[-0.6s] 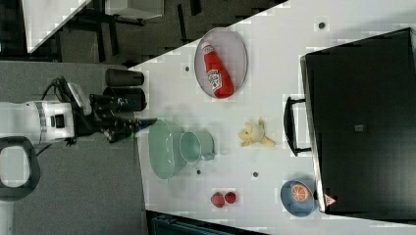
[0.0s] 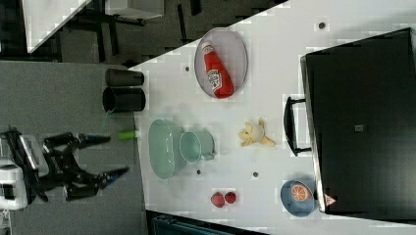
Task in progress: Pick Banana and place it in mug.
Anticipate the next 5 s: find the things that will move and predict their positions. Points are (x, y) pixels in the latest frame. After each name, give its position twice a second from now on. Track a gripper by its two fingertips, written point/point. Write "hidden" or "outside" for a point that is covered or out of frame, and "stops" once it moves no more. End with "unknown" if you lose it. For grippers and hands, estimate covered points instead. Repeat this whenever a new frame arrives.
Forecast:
yellow peeled plush banana: (256, 134) (256, 134) (256, 134) (256, 133) (253, 130) (251, 126) (216, 126) (181, 127) (159, 133) (160, 140) (169, 144)
black robot gripper: (110, 138)/(129, 169) (184, 135)/(199, 161) (223, 130)/(237, 152) (235, 124)/(249, 144) (242, 128)/(253, 142) (249, 133)/(256, 140) (215, 135)/(223, 142) (180, 138)/(189, 145) (159, 145)/(168, 152) (158, 152)/(165, 158) (166, 154)/(172, 162)

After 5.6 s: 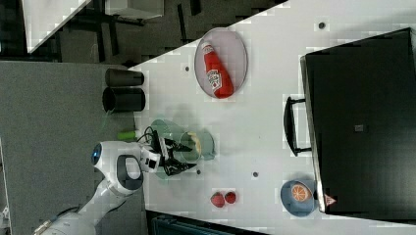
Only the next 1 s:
black robot gripper: (192, 149)/(196, 165) (173, 139)/(180, 159) (155, 130)/(165, 154)

